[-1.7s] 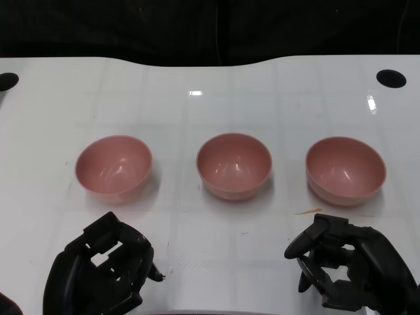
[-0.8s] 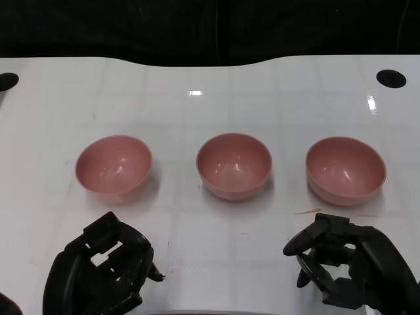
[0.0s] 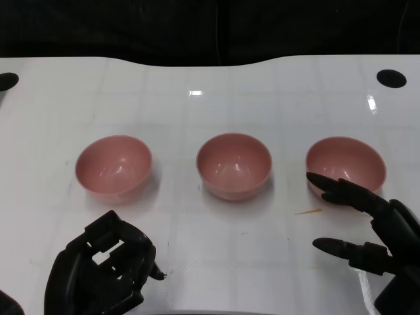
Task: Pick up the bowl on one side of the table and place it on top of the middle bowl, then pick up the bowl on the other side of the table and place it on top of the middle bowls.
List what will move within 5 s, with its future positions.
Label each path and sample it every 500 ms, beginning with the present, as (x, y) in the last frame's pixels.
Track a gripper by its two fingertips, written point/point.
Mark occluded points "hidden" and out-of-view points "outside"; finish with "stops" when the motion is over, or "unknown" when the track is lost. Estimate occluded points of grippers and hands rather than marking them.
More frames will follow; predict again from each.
pink bowl: (345, 171) (345, 171) (345, 170) (338, 164) (321, 148) (278, 119) (248, 125) (240, 142) (233, 157) (233, 151) (234, 150)
left gripper: (153, 248)/(152, 245) (154, 247)/(152, 244) (155, 247)/(153, 243) (157, 246)/(155, 243) (159, 245)/(157, 242) (159, 245)/(157, 241) (160, 244)/(157, 241) (162, 244)/(160, 240) (164, 244)/(162, 240) (164, 241)/(162, 238) (162, 239)/(160, 235)
right gripper: (312, 243)/(306, 174) (321, 230)/(309, 164) (329, 218)/(312, 156) (325, 204)/(319, 164) (312, 186)/(313, 163) (274, 165)/(272, 144) (248, 172)/(242, 149) (240, 185)/(226, 157) (233, 197)/(211, 164) (236, 199)/(211, 150) (250, 215)/(226, 155)

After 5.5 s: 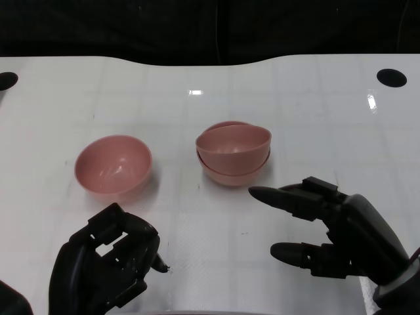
pink bowl: (114, 169) (114, 169) (114, 169) (113, 169) (112, 169) (110, 169) (106, 167) (115, 132) (154, 103) (198, 81) (212, 104)
left gripper: (157, 238)/(156, 233) (150, 232)/(151, 220) (144, 220)/(150, 169) (136, 217)/(142, 172) (128, 213)/(134, 175) (119, 209)/(127, 179) (129, 202)/(133, 176) (138, 172)/(140, 146) (171, 149)/(174, 123) (209, 132)/(212, 107) (220, 145)/(226, 124)
right gripper: (270, 249)/(248, 190) (284, 255)/(264, 239) (298, 259)/(281, 263) (297, 257)/(280, 261) (296, 255)/(280, 260) (295, 253)/(280, 258) (295, 254)/(279, 258) (295, 254)/(279, 259) (294, 254)/(278, 259) (293, 254)/(278, 259) (290, 255)/(274, 260)

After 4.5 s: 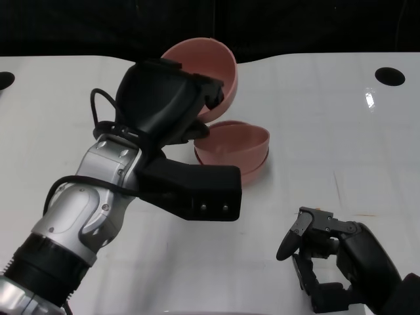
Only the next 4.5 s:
pink bowl: (234, 150) (231, 149) (230, 149) (232, 150) (229, 149) (224, 148) stops
pink bowl: (198, 81) (212, 104) (226, 128) (231, 144) (228, 141) (221, 140) stops
left gripper: (209, 132)/(212, 107) (220, 145)/(226, 124) (228, 160)/(239, 142) (229, 171)/(249, 145) (231, 171)/(258, 122) (239, 165)/(258, 83) (229, 181)/(244, 89) (201, 210)/(209, 131) (171, 233)/(180, 203) (131, 251)/(154, 261)
right gripper: (293, 254)/(278, 259) (290, 255)/(274, 260) (288, 257)/(272, 261) (287, 257)/(271, 261) (288, 256)/(271, 261) (289, 255)/(274, 261) (290, 255)/(274, 261) (292, 257)/(276, 261) (296, 257)/(280, 261) (292, 266)/(276, 269)

